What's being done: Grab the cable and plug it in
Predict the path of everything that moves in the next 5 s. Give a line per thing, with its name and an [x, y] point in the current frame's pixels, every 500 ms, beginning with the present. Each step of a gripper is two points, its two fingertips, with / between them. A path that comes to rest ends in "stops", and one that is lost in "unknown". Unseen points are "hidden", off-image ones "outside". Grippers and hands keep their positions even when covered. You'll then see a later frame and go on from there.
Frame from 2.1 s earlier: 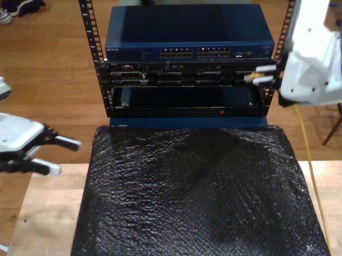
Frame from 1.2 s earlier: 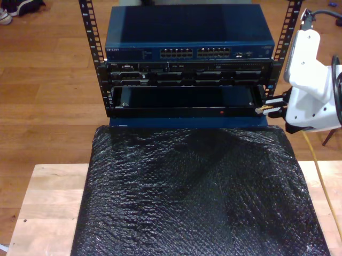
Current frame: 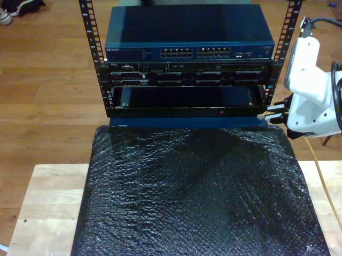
yellow ethernet cable: [312, 150] [312, 149] [312, 148] [316, 147] [309, 150] [296, 153] [295, 152] [295, 149] [296, 143] [298, 139] [299, 138]
robot's right gripper: [275, 120]/[277, 115] [276, 120]/[277, 115] [277, 119]/[278, 114] [281, 119]/[281, 114] [284, 99]/[285, 94] [254, 113]/[254, 108] [253, 103]/[253, 98] [259, 99]/[259, 94] [259, 83]/[259, 78] [262, 76]/[262, 72] [267, 67]/[267, 62]

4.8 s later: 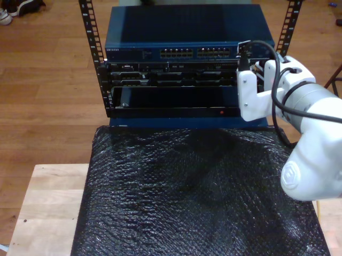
yellow ethernet cable: [298, 139] [299, 138] [300, 135] [300, 137] [299, 137] [291, 137] [287, 135] [286, 136] [284, 140] [282, 141] [281, 141]
robot's right gripper: [267, 71]/[266, 67] [271, 71]/[270, 66] [268, 61]/[268, 56] [264, 61]/[264, 57] [264, 60]/[265, 56] [243, 57]/[243, 53] [236, 48]/[237, 44] [247, 51]/[248, 48] [244, 60]/[245, 57] [241, 61]/[242, 58] [240, 61]/[241, 58]

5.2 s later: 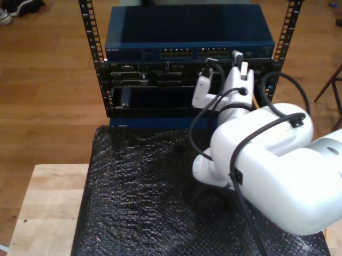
yellow ethernet cable: [280, 141] [277, 141] [276, 141] [276, 140] [277, 140] [278, 140] [280, 140] [284, 140] [285, 140] stops
robot's right gripper: [240, 62]/[241, 59] [232, 62]/[233, 59] [230, 62]/[231, 59] [231, 60]/[231, 57] [230, 61]/[231, 58] [230, 60]/[231, 57] [230, 61]/[231, 58] [230, 59]/[231, 56] [231, 59]/[231, 57] [235, 60]/[236, 57] [235, 61]/[236, 58]

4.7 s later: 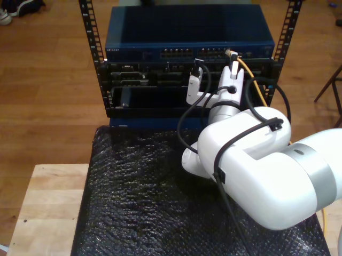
robot's right gripper: [236, 61]/[236, 58] [234, 60]/[235, 58] [230, 61]/[231, 58] [230, 62]/[231, 59] [226, 61]/[227, 58] [233, 64]/[234, 61] [233, 62]/[234, 59] [233, 61]/[233, 58] [234, 63]/[235, 60] [233, 60]/[233, 57] [231, 60]/[232, 57]

